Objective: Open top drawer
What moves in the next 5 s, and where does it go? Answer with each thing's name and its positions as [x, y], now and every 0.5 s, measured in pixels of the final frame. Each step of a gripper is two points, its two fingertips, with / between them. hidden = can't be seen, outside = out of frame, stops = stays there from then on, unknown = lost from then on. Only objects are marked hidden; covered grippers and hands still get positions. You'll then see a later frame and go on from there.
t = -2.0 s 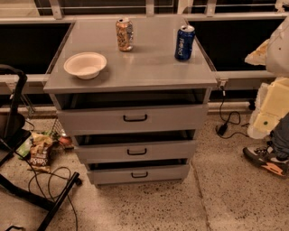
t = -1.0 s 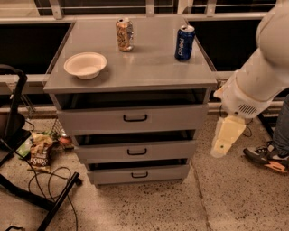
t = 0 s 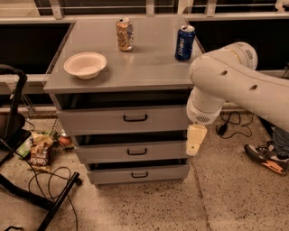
grey drawer with black handle: [133, 114] [133, 114] [133, 114] [133, 114] [133, 114] [133, 114] [134, 116] [134, 119] [134, 121] stops
robot gripper with yellow fingers: [191, 154]/[190, 148] [190, 152]/[189, 146] [183, 147]/[182, 141] [177, 143]/[176, 136] [173, 140]/[173, 132] [173, 136]/[172, 126] [175, 127]/[174, 123] [175, 128]/[175, 124] [177, 129]/[176, 125] [179, 130]/[178, 127] [180, 132]/[179, 128]

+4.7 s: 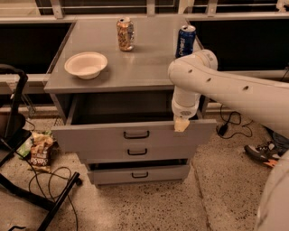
grey drawer with black handle: [134, 123] [134, 124] [134, 125] [134, 125] [134, 127] [134, 128] [135, 129] stops
robot gripper with yellow fingers: [179, 131]/[178, 127] [180, 133]/[179, 129] [181, 134]/[180, 130] [182, 136]/[181, 132] [183, 139]/[182, 135] [184, 141]/[183, 138] [185, 144]/[184, 140] [185, 145]/[184, 142] [185, 145]/[184, 142] [186, 154]/[185, 143] [189, 163]/[187, 149]

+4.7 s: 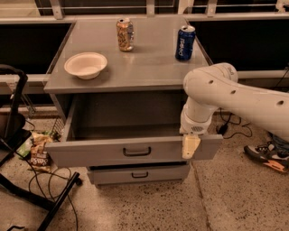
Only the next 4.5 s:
grey drawer with black handle: [135, 131] [135, 131] [135, 131] [135, 134] [135, 143] [135, 152] stops
robot gripper with yellow fingers: [186, 157]/[185, 144] [190, 166]/[188, 151] [193, 174]/[191, 159] [195, 178]/[193, 165] [196, 171]/[195, 168] [201, 187]/[200, 181] [205, 191]/[203, 186] [205, 191]/[203, 186] [210, 190]/[207, 180] [214, 188]/[211, 174]

